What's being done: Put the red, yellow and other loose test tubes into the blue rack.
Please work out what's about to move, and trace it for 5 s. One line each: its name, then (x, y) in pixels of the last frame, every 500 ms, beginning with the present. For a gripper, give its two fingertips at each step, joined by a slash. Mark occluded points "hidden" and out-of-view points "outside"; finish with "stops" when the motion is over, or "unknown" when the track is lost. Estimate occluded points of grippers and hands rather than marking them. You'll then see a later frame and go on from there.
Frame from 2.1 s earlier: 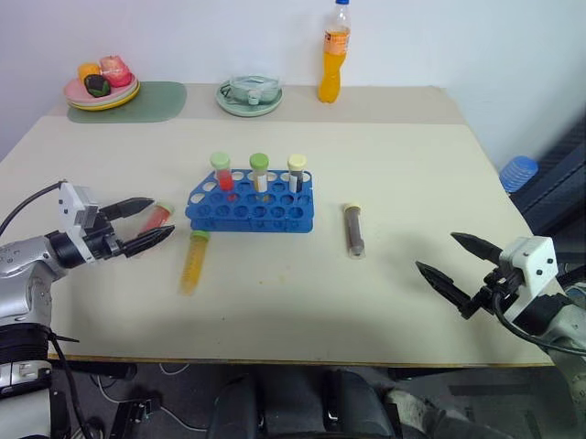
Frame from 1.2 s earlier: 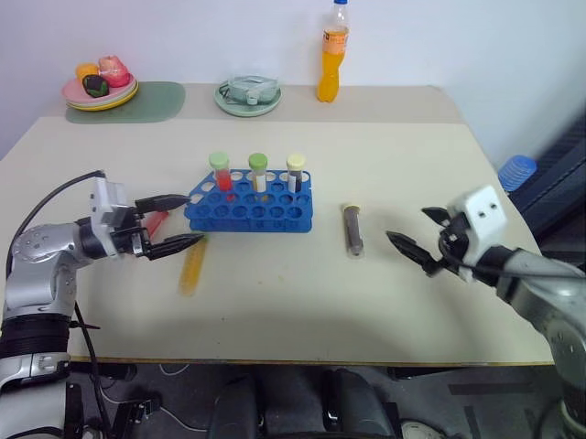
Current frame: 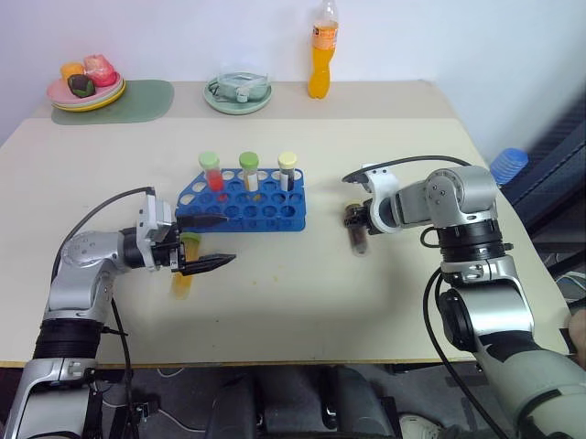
dark test tube with cream cap: (356, 229) (342, 222) (297, 184) (288, 187) (284, 192) (288, 197) (292, 201) (291, 201) (297, 200) stops
yellow test tube with green cap: (186, 264) (193, 262) (191, 262) (190, 262) (186, 264) (187, 264) (189, 263) (190, 263) (194, 263) (192, 270) (222, 191)
left gripper: (229, 219)/(237, 256) (231, 216)/(242, 251) (225, 207)/(240, 238) (213, 198)/(232, 230) (206, 195)/(226, 227) (191, 198)/(216, 224) (177, 213)/(203, 227) (193, 244)/(199, 243) (204, 247)/(208, 249) (202, 250)/(206, 254) (223, 168)/(238, 175)
right gripper: (349, 215)/(344, 222) (336, 206)/(330, 220) (301, 168)/(284, 184) (293, 174)/(275, 185) (291, 182)/(273, 191) (306, 192)/(285, 211) (330, 208)/(308, 244) (352, 235)/(341, 282) (346, 233)/(333, 281) (348, 225)/(334, 271) (352, 217)/(337, 261)

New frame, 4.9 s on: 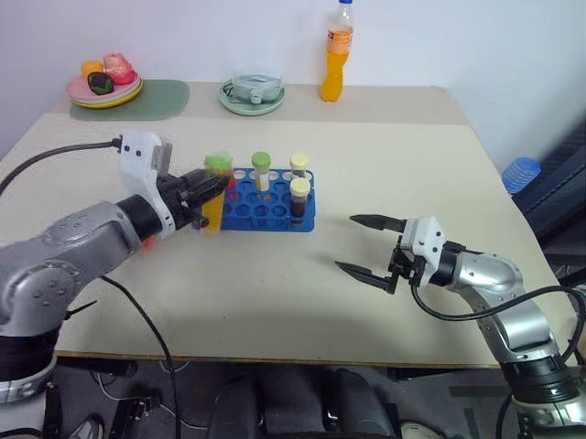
yellow test tube with green cap: (214, 194) (251, 181) (272, 184) (274, 187) (270, 191) (268, 202) (266, 203) (263, 204) stops
left gripper: (217, 171)/(231, 177) (246, 158)/(266, 166) (267, 163)/(287, 171) (270, 168)/(290, 176) (264, 174)/(284, 183) (259, 188)/(286, 198) (247, 166)/(280, 197) (136, 155)/(176, 163) (154, 187)/(178, 197) (167, 209)/(178, 220) (159, 205)/(169, 213)
right gripper: (349, 218)/(334, 262) (364, 217)/(347, 261) (383, 219)/(361, 262) (385, 222)/(363, 264) (385, 219)/(362, 261) (386, 218)/(363, 260) (381, 214)/(358, 256) (363, 212)/(344, 254) (360, 214)/(341, 256) (362, 219)/(341, 260) (359, 213)/(338, 254)

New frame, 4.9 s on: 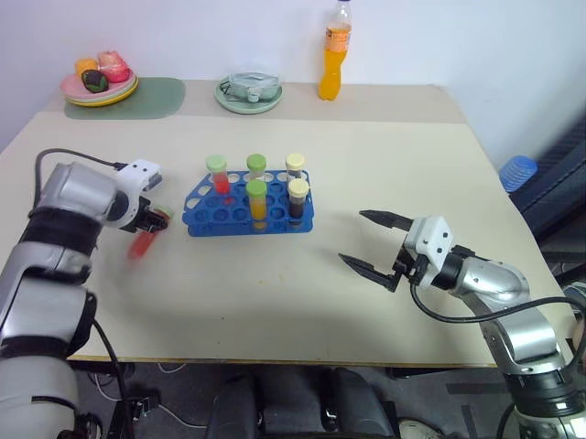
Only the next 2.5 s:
red test tube with pale green cap: (149, 233) (163, 178) (213, 177) (222, 197) (218, 203) (218, 207)
left gripper: (158, 217)/(167, 225) (159, 158)/(178, 166) (202, 159)/(225, 166) (212, 177)/(235, 187) (207, 179)/(251, 203) (190, 197)/(220, 229)
right gripper: (359, 212)/(338, 253) (357, 214)/(340, 254) (374, 214)/(353, 254) (380, 215)/(358, 255) (381, 215)/(359, 255) (387, 218)/(364, 257)

